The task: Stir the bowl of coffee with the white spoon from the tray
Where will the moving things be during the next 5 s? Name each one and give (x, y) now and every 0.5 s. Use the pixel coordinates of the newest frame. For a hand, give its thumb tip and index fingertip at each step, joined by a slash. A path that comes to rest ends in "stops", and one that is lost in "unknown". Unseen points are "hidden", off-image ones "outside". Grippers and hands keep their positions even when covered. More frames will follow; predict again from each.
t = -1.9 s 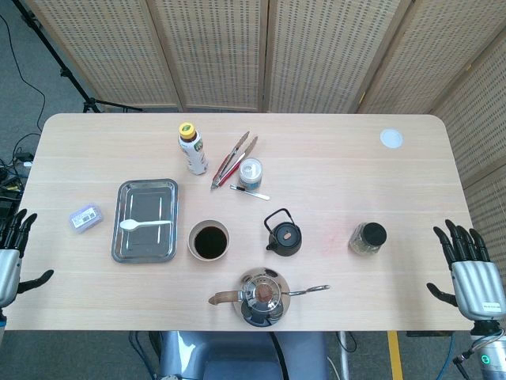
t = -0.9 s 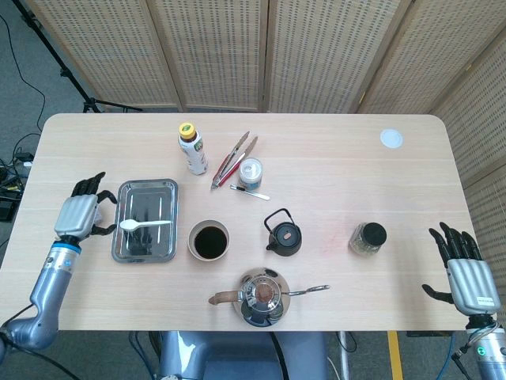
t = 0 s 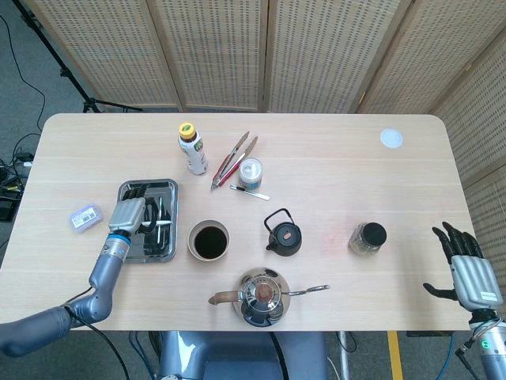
white plastic spoon: (145, 224) (145, 224) (145, 224) (145, 224) (145, 222) (145, 216) (152, 215) (178, 225) (202, 234) (211, 236) (216, 239)
left robot hand: (153, 224)/(156, 214) (158, 226)/(160, 217) (162, 226)/(163, 218) (163, 227)/(163, 219) (163, 226)/(164, 219) (162, 222)/(162, 215) (169, 221)/(170, 214) (192, 226)/(192, 220) (216, 231)/(215, 225) (224, 231)/(223, 226) (229, 234)/(229, 229)

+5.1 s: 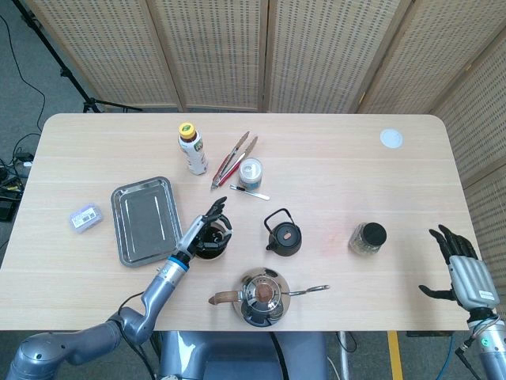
white plastic spoon: (217, 240) (215, 242) (208, 244) (204, 238) (211, 244) (208, 245) (208, 241) (208, 246) (206, 241) (210, 242) (208, 245)
left robot hand: (230, 235)/(230, 230) (228, 239)/(228, 233) (220, 242)/(219, 237) (215, 235)/(214, 229) (225, 243)/(225, 237) (220, 244)/(220, 238) (220, 239)/(220, 234) (221, 245)/(220, 240) (217, 238)/(216, 232) (222, 240)/(221, 234) (215, 246)/(215, 233)

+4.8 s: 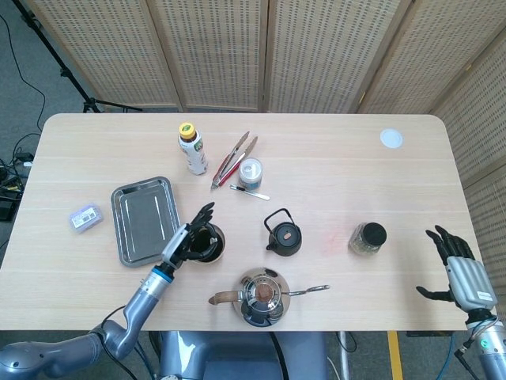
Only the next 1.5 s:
white plastic spoon: (206, 245) (213, 245) (218, 245) (219, 245)
left robot hand: (216, 243)/(214, 237) (215, 251)/(216, 227) (205, 255)/(208, 216) (171, 241)/(174, 205)

